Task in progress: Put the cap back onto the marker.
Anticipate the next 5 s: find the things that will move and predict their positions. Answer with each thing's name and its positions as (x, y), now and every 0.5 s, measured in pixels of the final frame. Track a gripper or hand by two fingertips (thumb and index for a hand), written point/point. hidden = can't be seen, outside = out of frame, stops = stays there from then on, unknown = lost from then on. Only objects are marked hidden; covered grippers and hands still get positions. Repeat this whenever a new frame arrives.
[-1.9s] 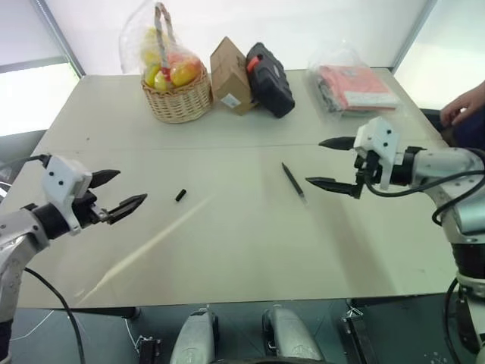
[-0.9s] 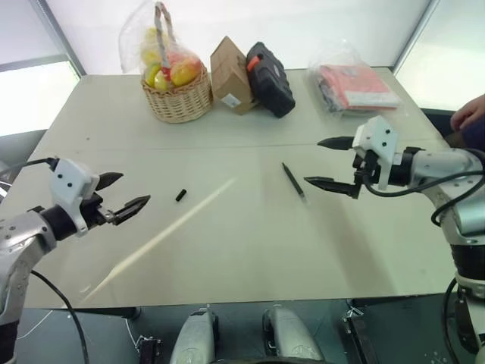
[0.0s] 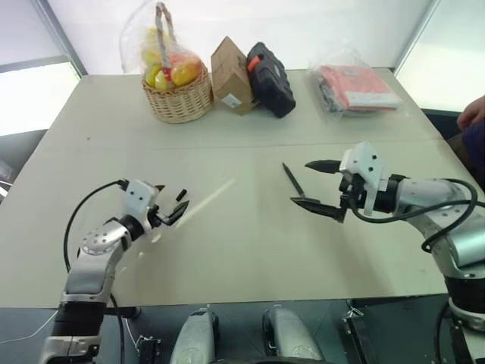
small black marker cap: (181, 195) (181, 195) (184, 195) (186, 199) (187, 190) (186, 182) (185, 185) (183, 185) (191, 168) (214, 175) (221, 181)
thin black marker: (294, 181) (294, 181) (294, 181) (294, 181) (294, 181) (293, 181) (292, 181) (292, 181) (283, 165) (264, 175) (259, 177)
left gripper: (165, 186)/(189, 200) (168, 190)/(193, 201) (184, 193)/(194, 198) (185, 196)/(191, 200) (186, 188)/(189, 192) (185, 180)/(189, 184) (183, 183)/(187, 188) (181, 183)/(184, 188) (189, 166)/(192, 172) (214, 172)/(216, 178) (220, 178)/(222, 184)
right gripper: (305, 165)/(289, 198) (306, 165)/(290, 197) (306, 164)/(290, 197) (308, 161)/(290, 192) (306, 166)/(283, 183) (304, 174)/(279, 181) (299, 180)/(283, 184) (295, 180)/(289, 184) (289, 163)/(287, 169) (272, 171)/(271, 178) (266, 174)/(266, 180)
human hand: (469, 127)/(462, 130) (471, 127)/(462, 130) (468, 127)/(459, 130) (466, 127)/(459, 129) (463, 124)/(456, 127) (449, 114)/(443, 116) (425, 98)/(419, 96) (396, 86)/(390, 83) (393, 90)/(380, 83) stops

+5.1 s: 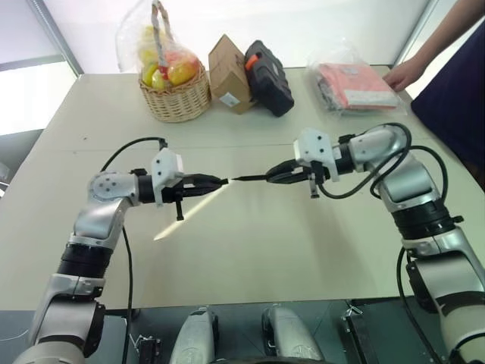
small black marker cap: (221, 182) (221, 183) (221, 184) (222, 186) (223, 188) (224, 189) (223, 189) (222, 190) (223, 191) (226, 194) (227, 196)
thin black marker: (258, 177) (255, 179) (255, 180) (256, 182) (255, 182) (258, 184) (257, 186) (257, 187) (257, 188) (256, 191) (253, 193)
left gripper: (221, 179)/(222, 185) (221, 180)/(222, 186) (221, 181)/(222, 187) (222, 183)/(223, 189) (223, 185)/(224, 191) (223, 186)/(224, 193) (222, 186)/(223, 193) (222, 187)/(223, 193) (223, 188)/(224, 194) (225, 191)/(227, 197) (227, 192)/(228, 199)
right gripper: (266, 174)/(266, 180) (263, 175)/(263, 182) (264, 175)/(264, 182) (263, 178)/(264, 185) (263, 178)/(264, 185) (265, 179)/(266, 186) (265, 181)/(266, 188) (265, 183)/(266, 190) (265, 183)/(266, 190) (264, 186)/(264, 193) (261, 188)/(262, 195)

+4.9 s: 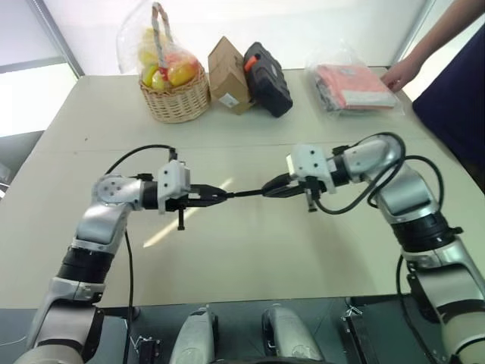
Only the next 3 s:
small black marker cap: (227, 196) (227, 196) (230, 193) (277, 151) (336, 149) (351, 164) (354, 171)
thin black marker: (254, 193) (251, 193) (253, 191) (297, 157) (346, 163) (358, 179) (358, 188)
left gripper: (227, 192)/(228, 199) (228, 192)/(229, 199) (228, 183)/(231, 210) (219, 171)/(229, 205) (217, 169)/(230, 201) (222, 169)/(233, 202) (224, 173)/(235, 207)
right gripper: (261, 188)/(262, 195) (259, 189)/(260, 195) (262, 186)/(263, 193) (304, 157)/(302, 162) (351, 165)/(345, 169) (361, 180)/(355, 183) (366, 187)/(347, 191)

